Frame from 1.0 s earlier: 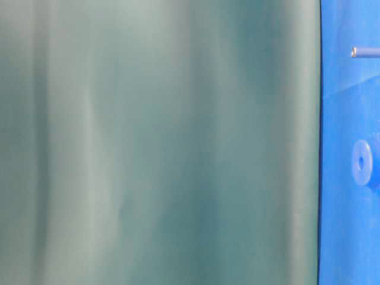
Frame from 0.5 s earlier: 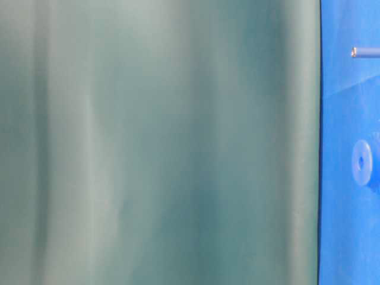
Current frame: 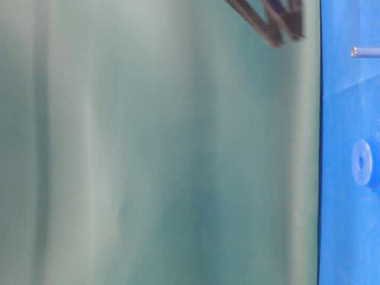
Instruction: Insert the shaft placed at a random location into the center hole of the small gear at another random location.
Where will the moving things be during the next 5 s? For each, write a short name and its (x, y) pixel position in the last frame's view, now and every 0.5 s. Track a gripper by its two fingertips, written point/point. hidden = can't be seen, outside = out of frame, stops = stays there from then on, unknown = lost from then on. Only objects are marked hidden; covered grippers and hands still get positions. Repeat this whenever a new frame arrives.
light blue shaft with metal tip: (373, 52) (373, 52) (373, 52) (373, 51) (328, 53) (322, 89) (328, 116) (334, 142) (339, 164) (338, 163) (355, 162)
black robot gripper: (298, 39)/(278, 45) (373, 60)/(347, 58) (362, 60)/(354, 60) (360, 59)/(353, 59) (312, 62)/(305, 62) (306, 97)/(301, 97) (312, 125)/(307, 125) (319, 152)/(314, 152) (324, 174)/(320, 174) (323, 172)/(319, 173) (341, 172)/(336, 172)

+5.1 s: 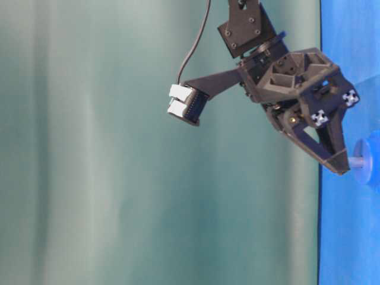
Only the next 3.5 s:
light blue shaft with metal tip: (359, 162) (373, 162) stops
black robot gripper: (346, 172)/(341, 172) (360, 172)/(355, 173) (357, 176)/(352, 173) (350, 180)/(345, 172) (286, 176)/(280, 177) (289, 169)/(283, 171) (286, 121)/(280, 124) (285, 95)/(278, 98)

